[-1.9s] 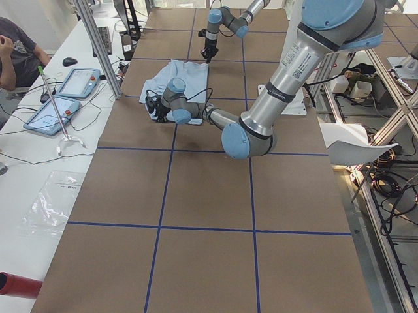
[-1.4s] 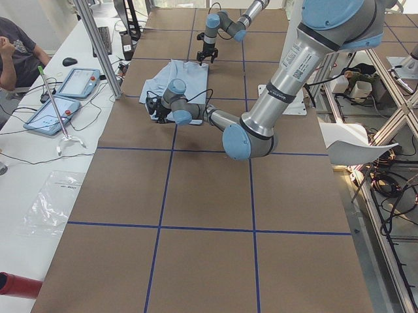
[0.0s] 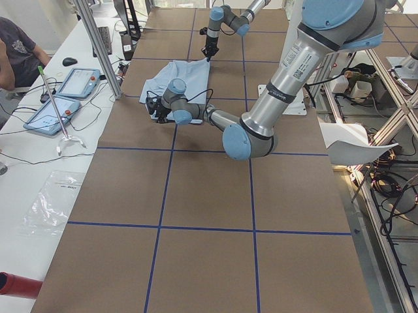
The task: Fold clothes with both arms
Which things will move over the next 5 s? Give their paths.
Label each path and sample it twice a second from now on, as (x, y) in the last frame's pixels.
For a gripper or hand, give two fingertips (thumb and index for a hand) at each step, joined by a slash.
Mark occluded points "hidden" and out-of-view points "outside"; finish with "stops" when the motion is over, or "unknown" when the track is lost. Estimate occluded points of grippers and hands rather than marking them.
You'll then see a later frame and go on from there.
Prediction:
light blue shirt: (180, 89) (202, 82) (213, 79) (218, 79) (223, 78) (225, 78) (224, 80) (222, 82) (220, 85) (207, 90) (196, 94)
human hand on the left: (1, 40)/(3, 44) (33, 52)/(37, 57) (43, 61)/(48, 65) (40, 67)/(45, 71) (38, 73)/(42, 77) stops
robot's left gripper: (158, 122)/(156, 117) (165, 112)/(163, 107) (189, 102)/(186, 96) (214, 103)/(209, 94) (225, 107)/(219, 98) (223, 109)/(218, 101) (220, 110)/(216, 104) (213, 108)/(213, 108) (179, 108)/(179, 108) (152, 107)/(152, 107) (150, 107)/(149, 104)
robot's right gripper: (208, 62)/(208, 62) (235, 56)/(235, 56) (266, 58)/(267, 58) (249, 60)/(257, 54) (213, 52)/(222, 49) (204, 49)/(213, 46) stops

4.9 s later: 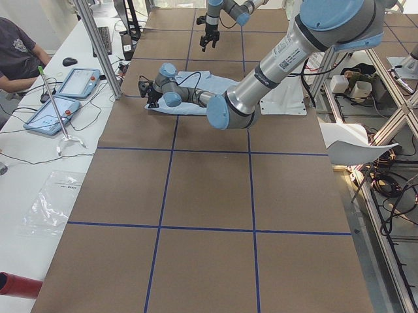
robot's left gripper: (149, 106)/(149, 105) (154, 107)/(152, 100) (162, 113)/(161, 105) (174, 111)/(173, 103) (189, 114)/(187, 105) (195, 115)/(194, 105) stops
robot's right gripper: (204, 52)/(213, 48) (205, 57)/(214, 53) (205, 59)/(214, 55) (211, 64)/(219, 61) (215, 69)/(224, 66) (220, 73)/(230, 71) (227, 78)/(237, 76) (230, 81)/(241, 78) (232, 82)/(242, 79) stops

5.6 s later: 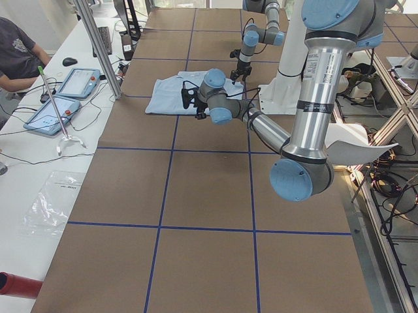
light blue shirt: (195, 95) (195, 95) (195, 95) (195, 95) (195, 95) (195, 95) (195, 95) (195, 95) (198, 94) (204, 92) (206, 91)
robot's left gripper: (196, 117)/(195, 107) (197, 117)/(195, 107) (197, 117)/(195, 107) (201, 116)/(199, 106) (223, 110)/(219, 102) (246, 113)/(241, 106) (244, 114)/(240, 108) (241, 112)/(237, 106) (238, 109)/(238, 108) (243, 94)/(243, 94) (247, 79)/(247, 79)
robot's right gripper: (233, 84)/(243, 81) (235, 85)/(243, 82) (237, 85)/(240, 84) (236, 82)/(236, 82) (237, 78)/(237, 78) (238, 78)/(238, 78) (238, 78)/(238, 78) (238, 78)/(238, 78) (238, 78)/(238, 78) (246, 72)/(247, 72) (250, 60)/(250, 60)

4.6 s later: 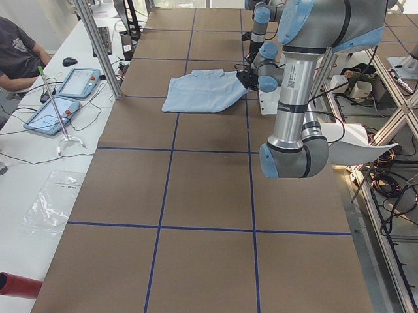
light blue shirt: (205, 92) (205, 92) (202, 92) (199, 91) (196, 91) stops
robot's left gripper: (246, 89)/(246, 89) (242, 77)/(242, 77) (210, 81)/(210, 81) (188, 91)/(188, 91) (176, 101)/(176, 100) (172, 105)/(172, 105) (167, 109)/(164, 101) (170, 112)/(169, 103) (178, 132)/(180, 122) (183, 163)/(190, 146) (184, 195)/(194, 177)
robot's right gripper: (251, 69)/(251, 69) (244, 57)/(244, 57) (216, 61)/(217, 61) (196, 68)/(196, 68) (182, 74)/(182, 74) (176, 77)/(177, 77) (165, 72)/(175, 69) (166, 62)/(176, 57) (176, 42)/(182, 36) (194, 23)/(195, 17) (203, 13)/(201, 7)

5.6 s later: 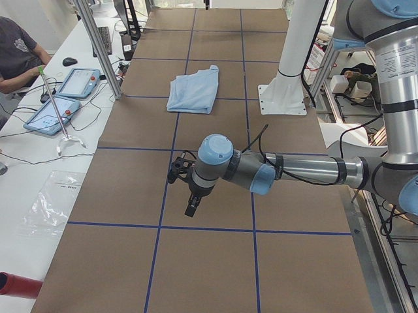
human hand on the left: (39, 67)/(44, 70) (39, 65)/(44, 75) (39, 64)/(45, 77) (39, 65)/(46, 76) (39, 66)/(47, 76) stops

